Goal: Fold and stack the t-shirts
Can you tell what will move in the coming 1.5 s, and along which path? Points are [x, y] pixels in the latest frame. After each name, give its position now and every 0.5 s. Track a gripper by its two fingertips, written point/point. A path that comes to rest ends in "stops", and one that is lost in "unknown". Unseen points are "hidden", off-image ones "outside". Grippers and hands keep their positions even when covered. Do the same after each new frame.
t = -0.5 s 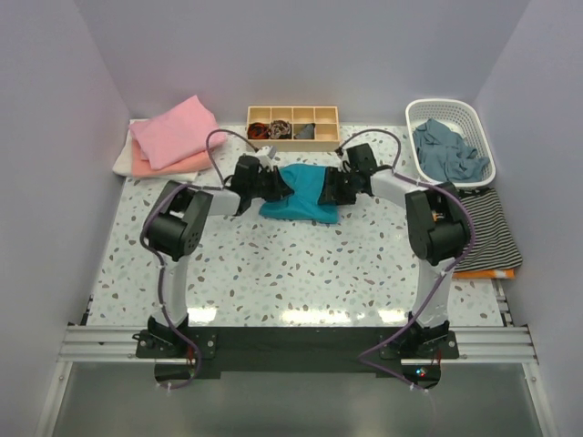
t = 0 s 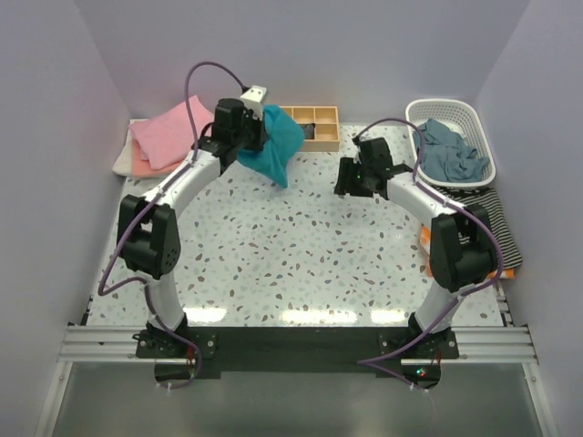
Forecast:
teal t-shirt: [272, 144] [204, 128] [186, 128] [183, 130]
robot's left gripper: [265, 136]/[266, 136] [181, 110]/[182, 110] [140, 128]/[169, 125] [197, 93]/[232, 96]

